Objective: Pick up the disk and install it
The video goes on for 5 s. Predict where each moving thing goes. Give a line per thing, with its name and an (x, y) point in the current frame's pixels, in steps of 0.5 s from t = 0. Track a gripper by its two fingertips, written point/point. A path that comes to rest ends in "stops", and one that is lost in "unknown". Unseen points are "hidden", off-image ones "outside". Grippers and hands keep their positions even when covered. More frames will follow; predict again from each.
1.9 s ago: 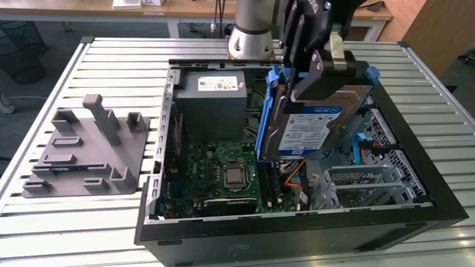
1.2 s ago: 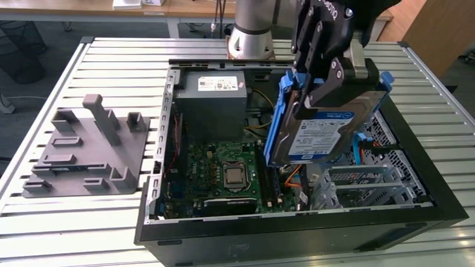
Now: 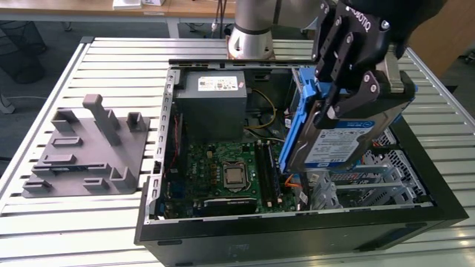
hard disk in blue caddy: (340, 127) (345, 129) (349, 130) (350, 130) (351, 130) (353, 130) (354, 131) (357, 131) (364, 131) (370, 131) (375, 131)
gripper: (315, 106)/(322, 124) (324, 108)/(331, 126) (324, 108)/(331, 126) (325, 108)/(332, 126) (327, 108)/(334, 126) (328, 108)/(335, 126) (328, 108)/(336, 126) (332, 109)/(339, 127) (340, 109)/(348, 127) (347, 109)/(355, 127) (351, 110)/(359, 128)

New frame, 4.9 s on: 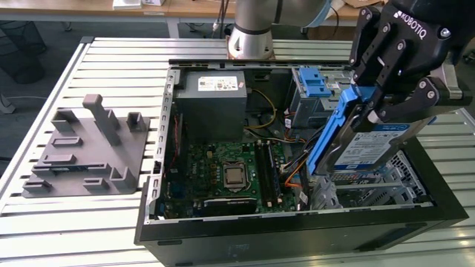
hard disk in blue caddy: (374, 131) (378, 132) (382, 132) (386, 132) (390, 133) (392, 133) (395, 134) (397, 135) (398, 137) stops
gripper: (350, 110)/(359, 127) (354, 111)/(363, 129) (361, 112)/(370, 129) (367, 112)/(377, 130) (368, 112)/(378, 130) (370, 112)/(380, 130) (374, 113)/(384, 130) (375, 114)/(385, 132) (377, 116)/(386, 134) (378, 118)/(388, 135) (379, 119)/(389, 136)

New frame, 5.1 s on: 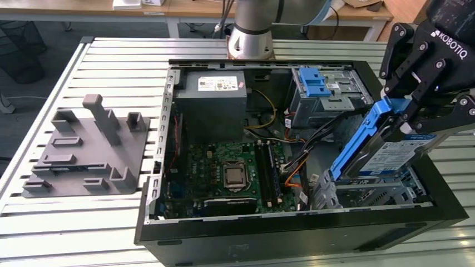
hard disk in blue caddy: (400, 139) (399, 141) (399, 142) (398, 143) (397, 145) (396, 146) (395, 148) (394, 148) (385, 158) (369, 173) (353, 189)
gripper: (379, 119)/(389, 137) (379, 119)/(389, 137) (379, 121)/(388, 138) (378, 123)/(388, 140) (377, 124)/(387, 142) (376, 126)/(385, 144) (375, 127)/(385, 145) stops

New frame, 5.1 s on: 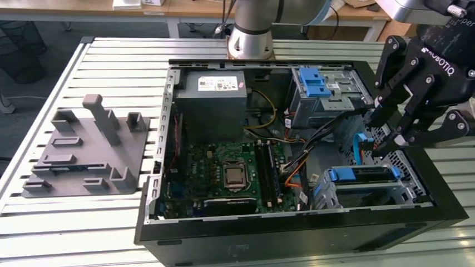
gripper: (373, 125)/(385, 148) (374, 127)/(384, 146) (377, 134)/(380, 140) (378, 137)/(378, 137) (378, 137)/(378, 137) (378, 138)/(379, 138) (379, 138)/(379, 138) (379, 139)/(379, 139) (382, 140)/(383, 140) (387, 141)/(387, 141) (390, 143)/(390, 143)

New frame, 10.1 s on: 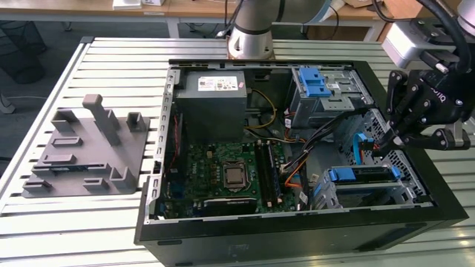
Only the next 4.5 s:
gripper: (386, 146)/(386, 146) (384, 148)/(384, 148) (384, 148)/(384, 149) (381, 146)/(385, 154) (380, 147)/(384, 155) (378, 147)/(382, 154) (377, 147)/(381, 155) (376, 149)/(380, 156) stops

